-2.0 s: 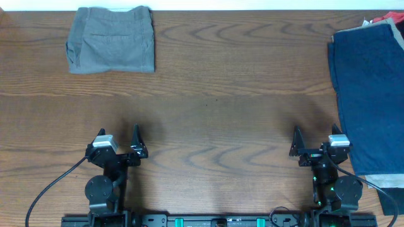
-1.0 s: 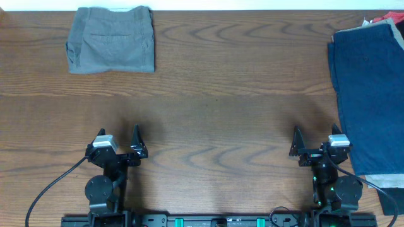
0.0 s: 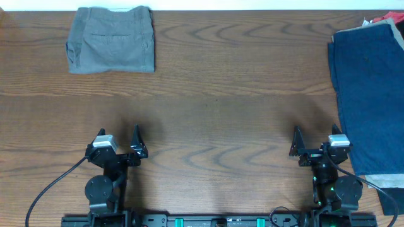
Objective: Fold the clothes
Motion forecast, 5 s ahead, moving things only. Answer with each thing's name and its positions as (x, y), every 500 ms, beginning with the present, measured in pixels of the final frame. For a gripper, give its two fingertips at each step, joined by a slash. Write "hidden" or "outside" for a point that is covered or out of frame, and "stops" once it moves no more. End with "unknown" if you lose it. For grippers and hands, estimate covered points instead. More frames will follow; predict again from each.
right gripper: (297, 125)/(335, 124) (297, 125)/(335, 124) (288, 127)/(323, 123) (290, 132)/(311, 120) (311, 91)/(339, 82) (328, 41)/(352, 33) (322, 50)/(342, 44) (319, 58)/(337, 53) (322, 58)/(338, 53) (330, 52)/(342, 48) (340, 45)/(347, 43)

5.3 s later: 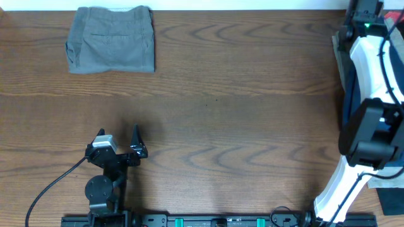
navy blue shorts: (374, 98) (345, 91) (291, 93) (245, 109) (233, 115) (230, 117) (230, 116) (230, 113) (231, 110) stops
right gripper: (346, 40)/(350, 39) (302, 36)/(306, 34) (229, 54)/(232, 50) (192, 88)/(196, 80) (227, 89)/(235, 76) (262, 105)/(270, 89) (286, 116)/(291, 103) (289, 110)/(291, 106) (287, 105)/(291, 97) (290, 99)/(296, 85) (320, 68)/(328, 52)

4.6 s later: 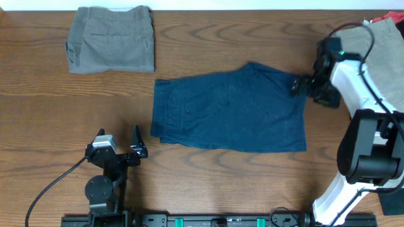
navy blue shorts: (234, 110) (234, 110) (234, 110) (234, 110) (234, 110) (234, 110) (232, 111) (230, 111) (227, 112) (219, 112) (204, 112)
left gripper: (102, 129)/(136, 124) (102, 129)/(136, 124) (102, 129)/(136, 124) (129, 128)/(154, 129) (132, 119)/(157, 118) (144, 101)/(160, 110) (152, 93)/(160, 107) (152, 100)/(158, 111) (153, 108)/(156, 115) (156, 107)/(158, 111) (164, 94)/(165, 98)
right gripper: (294, 92)/(300, 78) (326, 62)/(335, 45) stops

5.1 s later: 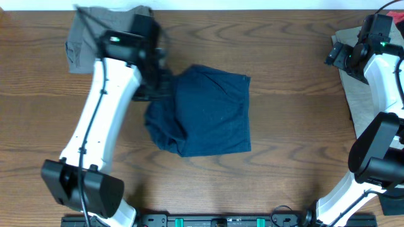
navy blue shorts: (201, 112) (206, 113) (210, 113) (211, 113) (211, 113) (213, 115) stops
left gripper: (165, 91)/(167, 95) (198, 97)/(199, 101) (227, 102)/(227, 106) (227, 104)/(227, 108) (230, 114)/(229, 118) (235, 124)/(232, 129) (236, 107)/(237, 112) (237, 88)/(242, 92) (238, 89)/(242, 92) (222, 87)/(227, 90) (188, 87)/(193, 90)

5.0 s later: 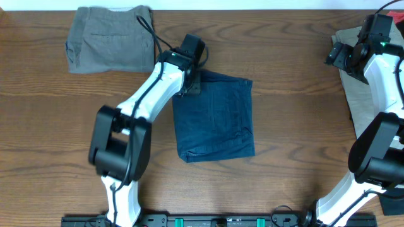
navy blue shorts: (213, 117) (213, 117) (213, 117) (212, 118) (211, 120) (211, 120) (211, 120) (213, 120) (185, 91) (158, 44) (143, 39)
left gripper: (188, 87)/(193, 90) (182, 90)/(187, 93) (177, 112)/(183, 114) (181, 117)/(187, 121) (186, 122)/(190, 127) (177, 112)/(183, 124) (169, 106)/(176, 119) (176, 118)/(179, 124) (158, 77)/(159, 81) (140, 41)/(144, 43) (128, 35)/(131, 37)

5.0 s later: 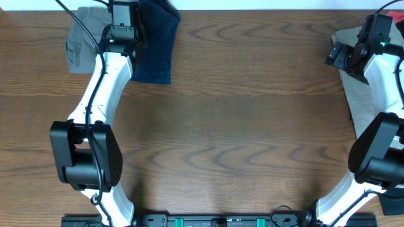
navy blue shorts: (143, 39) (133, 37) (121, 37) (112, 39) (106, 40) stops
left gripper: (128, 35)/(131, 37) (118, 32)/(122, 34) (107, 30)/(110, 32) (96, 29)/(99, 31) (82, 29)/(86, 31) (99, 36)/(108, 38) (118, 52)/(127, 55) (119, 40)/(129, 56) (154, 91)/(165, 105) (164, 138)/(174, 151) (159, 145)/(175, 144)

